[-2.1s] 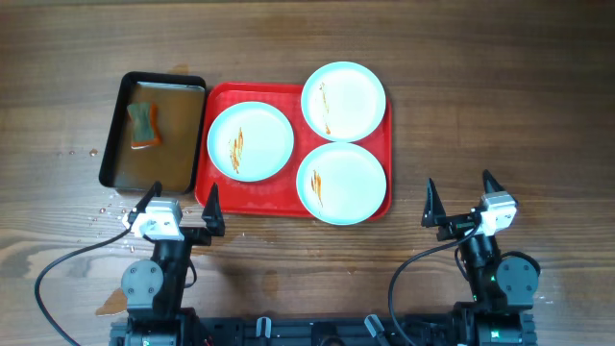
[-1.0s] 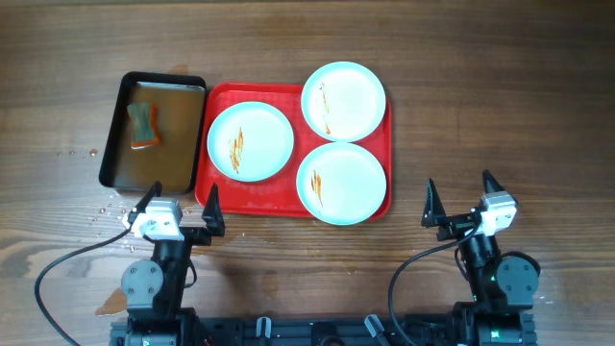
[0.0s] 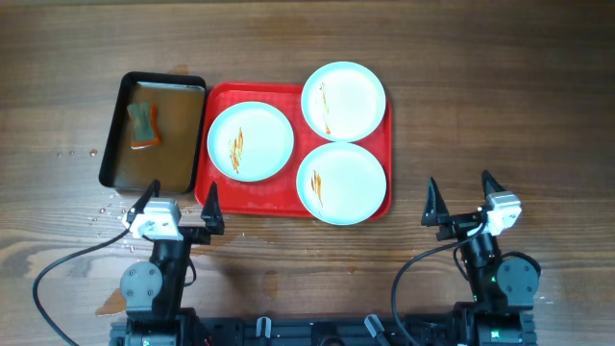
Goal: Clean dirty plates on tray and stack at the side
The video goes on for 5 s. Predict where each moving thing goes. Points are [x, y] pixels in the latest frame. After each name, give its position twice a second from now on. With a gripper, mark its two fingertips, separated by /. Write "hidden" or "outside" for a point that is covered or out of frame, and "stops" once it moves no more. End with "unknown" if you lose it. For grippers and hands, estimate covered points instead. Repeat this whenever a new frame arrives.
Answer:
green and orange sponge: [143, 125] [143, 125] [143, 125] [143, 125] [143, 125] [143, 125] [143, 125] [143, 125] [146, 128] [150, 129] [159, 123]
robot's left gripper: [159, 180]/[211, 182] [139, 159]/[196, 160] [133, 132]/[188, 123] [124, 135]/[162, 109] [134, 134]/[170, 111] [122, 126]/[159, 114] [113, 114]/[151, 103] [134, 115]/[167, 106] [133, 118]/[164, 111] [151, 126]/[155, 125] [162, 117]/[162, 117]
robot's right gripper: [432, 178]/[482, 171] [433, 169]/[483, 157] [420, 104]/[466, 88] [322, 95]/[358, 78] [274, 115]/[304, 104] [276, 135]/[296, 132] [290, 138]/[300, 137] [294, 136]/[295, 136] stops

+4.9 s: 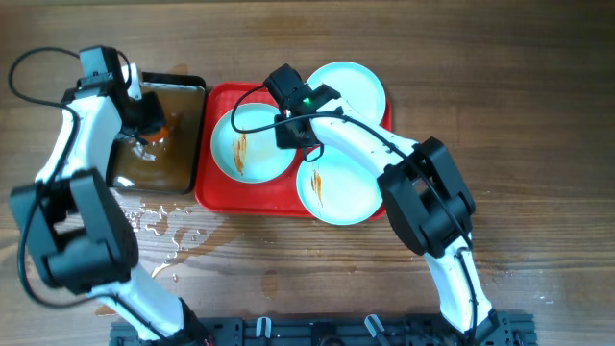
green and orange sponge: [154, 125] [181, 117] [224, 146] [241, 151] [243, 151] [248, 158] [248, 154] [262, 165] hidden [235, 161] [232, 168]
light blue plate: [254, 143] [255, 149] [254, 150] [254, 150] [253, 149] [252, 147] [251, 147] [249, 145] [247, 146] [248, 154] [247, 155]
robot's left gripper: [156, 120]/[156, 120] [186, 120]/[186, 120] [233, 143]/[233, 143] [261, 162]/[262, 162] [228, 161]/[228, 161] [256, 161]/[256, 161] [240, 136]/[240, 136] [245, 162]/[245, 162] [242, 133]/[243, 133] [267, 174]/[267, 174] [219, 151]/[219, 151]
robot's right gripper: [295, 138]/[296, 138] [296, 144]/[297, 144] [294, 144]/[295, 144] [294, 144]/[294, 144] [294, 144]/[294, 144] [291, 143]/[292, 143] [290, 144]/[290, 144] [290, 144]/[291, 144] [288, 145]/[288, 145] stops

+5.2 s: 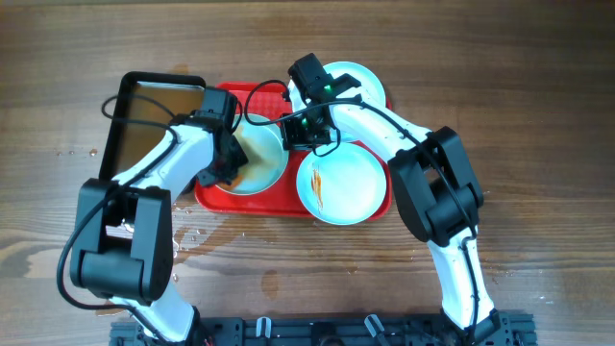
green and orange sponge: [230, 173] [238, 158] [256, 162] [246, 169] [249, 160] [235, 151] [194, 148] [162, 151] [132, 158] [129, 156] [145, 146]
light blue plate: [246, 154] [246, 154] [246, 155] [246, 155] [246, 155] [246, 154] [246, 154] [241, 158] [230, 119] [233, 90] [246, 88]
robot's left gripper: [229, 176]/[229, 175] [263, 149]/[263, 149] [254, 176]/[254, 175] [246, 146]/[246, 146] [265, 173]/[265, 173] [225, 157]/[225, 157] [194, 136]/[194, 136] [147, 143]/[148, 143] [122, 154]/[122, 154] [128, 163]/[128, 162] [160, 175]/[160, 175]
robot's right gripper: [286, 147]/[287, 147] [286, 147]/[287, 147] [286, 147]/[287, 147] [286, 147]/[287, 147] [287, 147]/[287, 147] [287, 147]/[287, 147] [286, 146]/[288, 146] [276, 152]/[277, 152] [277, 121]/[278, 121] [245, 75]/[245, 75] [301, 82]/[301, 82]

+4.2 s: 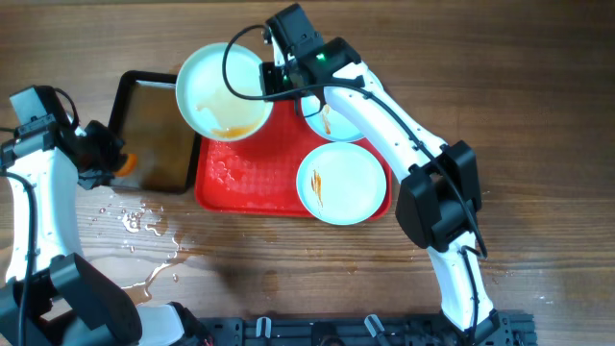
green and orange sponge: [120, 161] [135, 152] [151, 142] [166, 133] [196, 135] [234, 144] [244, 131] [237, 124] [231, 88] stops
light blue plate: [225, 91] [238, 89] [251, 87] [264, 85] [324, 69] [402, 62] [455, 121] [448, 145] stops
light blue plate: [341, 184] [341, 184] [341, 184] [341, 184] [341, 184] [341, 184] [341, 184] [341, 184] [341, 184] [341, 184] [322, 189]
robot's left gripper: [119, 155]/[119, 155] [142, 167]/[142, 167] [174, 165]/[174, 165] [170, 134]/[170, 134] [171, 135]/[171, 135] [235, 134]/[235, 134] [244, 126]/[244, 126] [239, 116]/[239, 116] [233, 77]/[233, 77] stops
robot's right gripper: [269, 84]/[269, 84] [254, 88]/[254, 88] [320, 80]/[320, 80] [309, 72]/[309, 72] [317, 70]/[318, 70] [456, 63]/[457, 63] [491, 145]/[491, 145] [468, 149]/[488, 162] [375, 151]/[393, 153] [375, 177]/[390, 179] [377, 189]/[378, 189]

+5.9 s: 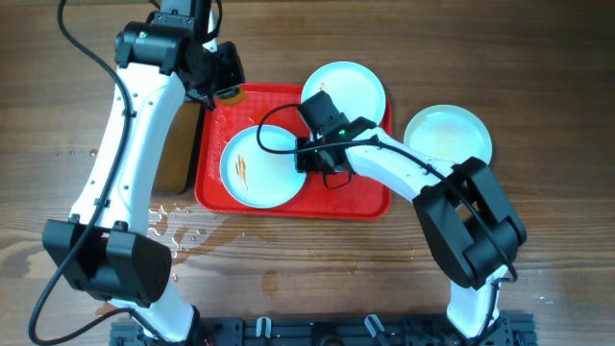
green and orange sponge: [231, 91] [233, 121] [240, 155] [245, 166] [256, 171] [252, 176] [240, 173] [257, 163] [262, 170] [266, 178] [272, 174]
robot's left gripper: [232, 81]/[232, 80] [235, 112]/[236, 112] [243, 157]/[243, 157] [264, 183]/[264, 183] [223, 160]/[223, 160] [265, 176]/[265, 176] [231, 187]/[231, 186] [249, 155]/[249, 155] [267, 186]/[267, 186] [236, 172]/[236, 172] [273, 170]/[273, 170]
robot's right gripper: [299, 161]/[312, 162] [300, 160]/[300, 160] stops

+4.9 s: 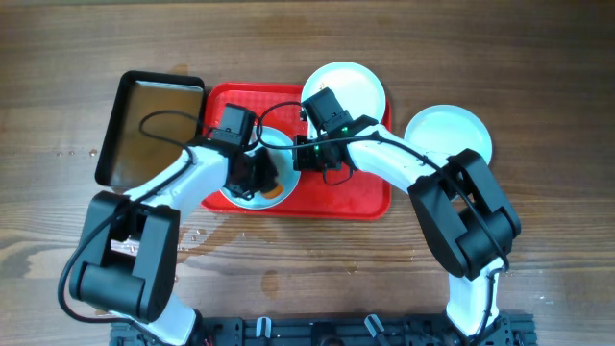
green and orange sponge: [269, 184] [234, 178] [237, 176] [249, 180] [273, 198] [267, 190] [256, 177] [238, 165] [221, 152] [207, 142] [208, 141]
light blue plate: [257, 167] [257, 167] [258, 166] [259, 165] [259, 168] [259, 169] [260, 169] [261, 166] [263, 163] [276, 147] [322, 95]
robot's left gripper: [272, 179]/[272, 179] [226, 175]/[226, 175] [281, 184]/[281, 184] [255, 183]/[255, 183] [279, 200]/[279, 200] [272, 187]/[272, 187] [249, 171]/[249, 171] [214, 144]/[214, 144] [204, 136]/[204, 136] stops
robot's right gripper: [298, 162]/[298, 162] [298, 162]/[298, 162] [298, 162]/[298, 162] [298, 162]/[299, 162] [298, 162]/[299, 162] [298, 162]/[299, 162] [299, 162]/[299, 162] [296, 160]/[299, 160] [288, 153]/[297, 154] [315, 141]/[315, 141] [359, 93]/[359, 93]

